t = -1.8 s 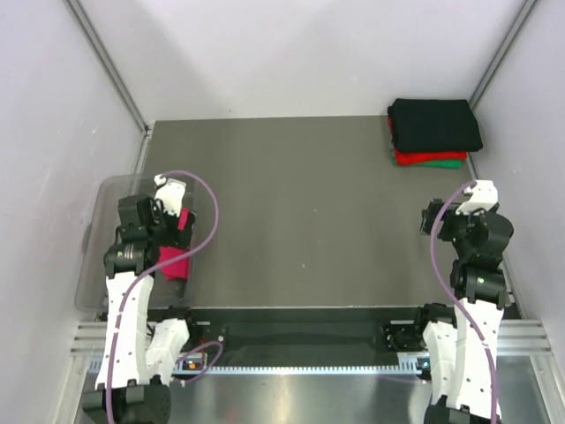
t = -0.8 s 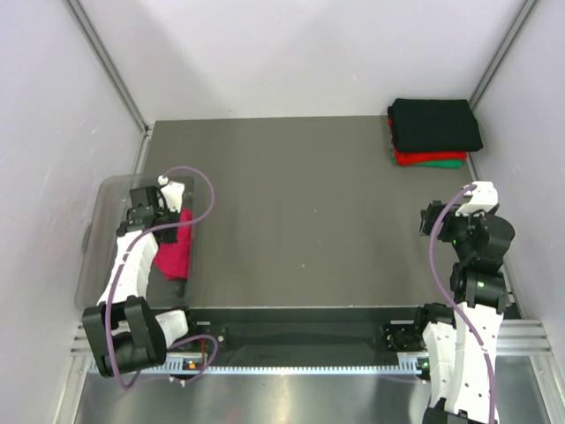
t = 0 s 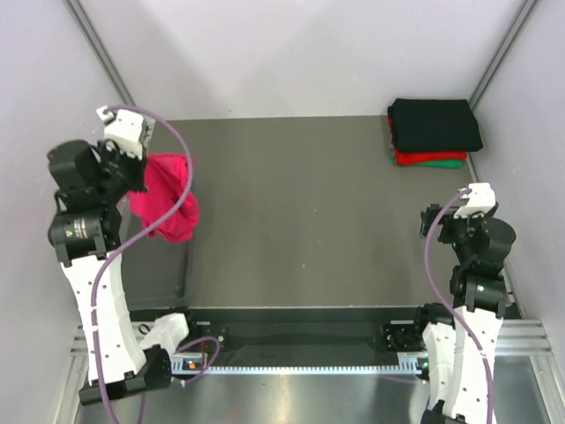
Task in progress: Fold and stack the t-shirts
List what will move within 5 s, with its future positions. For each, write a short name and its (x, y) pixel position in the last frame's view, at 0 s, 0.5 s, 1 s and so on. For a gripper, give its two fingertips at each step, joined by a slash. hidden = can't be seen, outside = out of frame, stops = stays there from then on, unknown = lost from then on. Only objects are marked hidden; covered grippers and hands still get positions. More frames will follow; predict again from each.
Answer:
pink-red t-shirt: (162, 196) (207, 184) (264, 184) (298, 200) (301, 218) (301, 219) (301, 219) (304, 222) (333, 182) (348, 204) (340, 231)
robot's left gripper: (146, 157)/(146, 157) (177, 115)/(177, 115) (264, 147)/(264, 147) (311, 179)/(311, 179) (256, 148)/(271, 158) (223, 191)/(237, 198) (219, 197)/(233, 205) (217, 202)/(232, 209) (214, 199)/(229, 206) (211, 196)/(226, 202) (210, 195)/(225, 201)
robot's right gripper: (426, 211)/(462, 210) (430, 209)/(469, 202) (422, 180)/(458, 166) (400, 230)/(424, 209) (359, 245)/(366, 222) (321, 225)/(326, 207) (298, 205)/(305, 192) (309, 211)/(309, 211) (348, 144)/(348, 144) (356, 172)/(356, 172) (374, 188)/(376, 181)

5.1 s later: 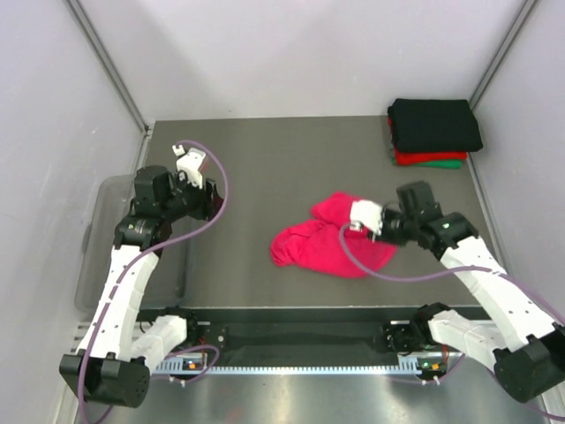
pink-red t-shirt: (335, 238) (342, 237) (343, 236) (343, 236) (343, 236) (343, 236) (343, 236) (343, 236) (343, 234) (337, 199) (348, 224)
robot's left gripper: (211, 194)/(225, 200) (209, 200)/(224, 207) (208, 206)/(223, 212) (208, 207)/(223, 213) (206, 206)/(221, 213) (204, 206)/(219, 212) (202, 206)/(217, 212) (203, 211)/(218, 217) (205, 213)/(219, 219) (206, 200)/(220, 205) (207, 201)/(221, 207)
robot's right gripper: (381, 233)/(382, 223) (344, 189)/(347, 179) (330, 198)/(334, 189) (331, 210)/(334, 202) (334, 205)/(334, 205) (336, 170)/(336, 169) (334, 192)/(341, 181) (332, 212)/(340, 201) (331, 194)/(331, 194) (381, 99)/(381, 99) (422, 177)/(430, 168)

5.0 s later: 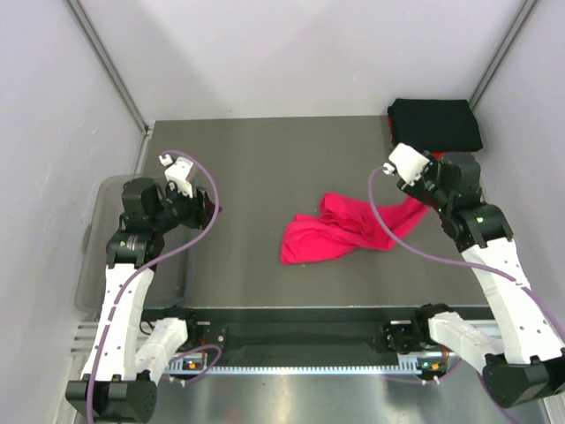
pink-red t-shirt: (349, 227) (353, 229) (353, 229) (353, 229) (315, 219) (273, 201) (326, 248) (330, 248) (330, 248) (329, 246) (325, 235)
robot's left gripper: (207, 201)/(221, 207) (192, 196)/(208, 201) (180, 182)/(196, 185) (183, 189)/(199, 192) (183, 190)/(199, 193) (187, 192)/(203, 195) (231, 211)/(243, 218) (240, 216)/(250, 221) (230, 215)/(242, 222) (224, 216)/(236, 222) (219, 214)/(231, 219)
robot's right gripper: (422, 181)/(433, 169) (344, 226)/(346, 213) (297, 270)/(294, 254) (288, 260)/(287, 258) (266, 181)/(266, 181) (371, 126)/(371, 126) (395, 235)/(397, 230) (362, 201)/(371, 187) (314, 210)/(319, 197) (307, 210)/(308, 207) (318, 144)/(318, 144)

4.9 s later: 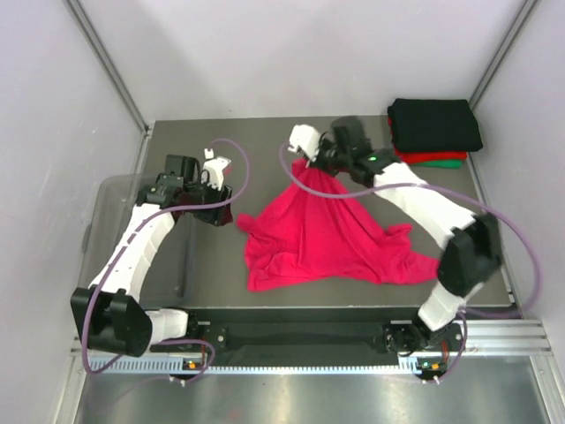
pink-red t-shirt: (326, 238) (318, 210) (325, 234) (326, 234) (326, 234) (326, 232) (330, 214) (344, 193) (345, 203) (340, 208) (334, 211)
robot's left gripper: (220, 214)/(232, 220) (216, 209)/(229, 214) (241, 194)/(251, 198) (267, 189)/(277, 191) (291, 192)/(298, 194) (293, 196)/(293, 196) (270, 146)/(270, 146) (268, 160)/(278, 167) (284, 177)/(293, 181) (304, 187)/(305, 188) (285, 191)/(285, 191)
robot's right gripper: (315, 162)/(315, 162) (351, 163)/(351, 163) (372, 268)/(371, 258) (351, 210)/(355, 200) (346, 202)/(353, 192) (344, 197)/(344, 197) (359, 147)/(359, 147) (389, 132)/(389, 132) (390, 164)/(390, 164) (389, 167)/(389, 167) (389, 173)/(389, 173)

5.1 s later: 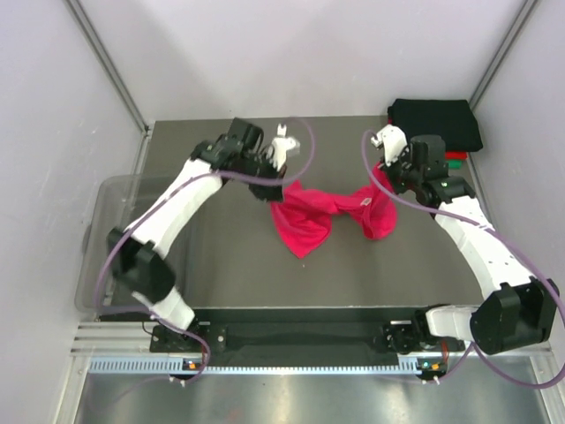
pink-red t-shirt: (333, 211) (323, 241) stops
robot's left gripper: (284, 201)/(284, 201) (268, 259)/(271, 268) (267, 246)/(276, 257) (277, 247)/(281, 251) (279, 250)/(281, 252) (278, 253)/(280, 256) (278, 254)/(278, 254) (268, 196)/(271, 202) (274, 248)/(279, 254) (276, 251)/(282, 257) (278, 256)/(280, 259)
robot's right gripper: (389, 175)/(389, 175) (391, 206)/(391, 206) (390, 207)/(390, 207) (389, 211)/(389, 211) stops

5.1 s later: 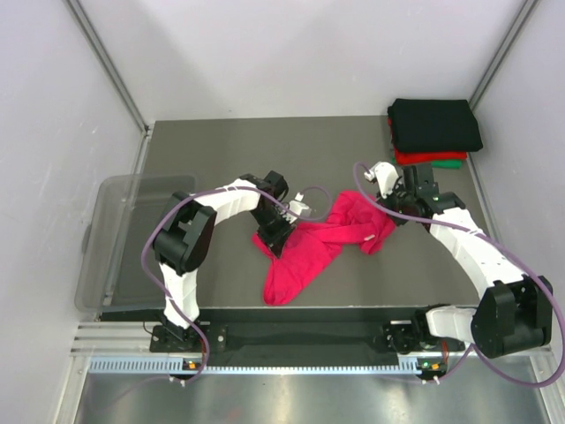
pink-red t-shirt: (323, 241) (323, 241) (323, 241) (321, 236) (327, 217) (338, 213) (330, 245) (327, 248) stops
robot's left gripper: (278, 257)/(279, 258) (279, 253)/(281, 255) (279, 250)/(281, 253) (281, 244)/(281, 244) (252, 169)/(252, 169) (231, 216)/(231, 216) (233, 238)/(236, 254) (261, 215)/(268, 224) (264, 199)/(273, 204) (274, 212)/(274, 212) (258, 172)/(258, 172)
robot's right gripper: (390, 214)/(390, 214) (389, 214)/(389, 214) (389, 214)/(389, 214) (388, 214)/(388, 214) (416, 160)/(416, 160) (438, 180)/(438, 180) (422, 226)/(426, 224) (435, 216)/(451, 208) (422, 217)/(435, 213) (417, 234)/(418, 234) (427, 185)/(427, 185)

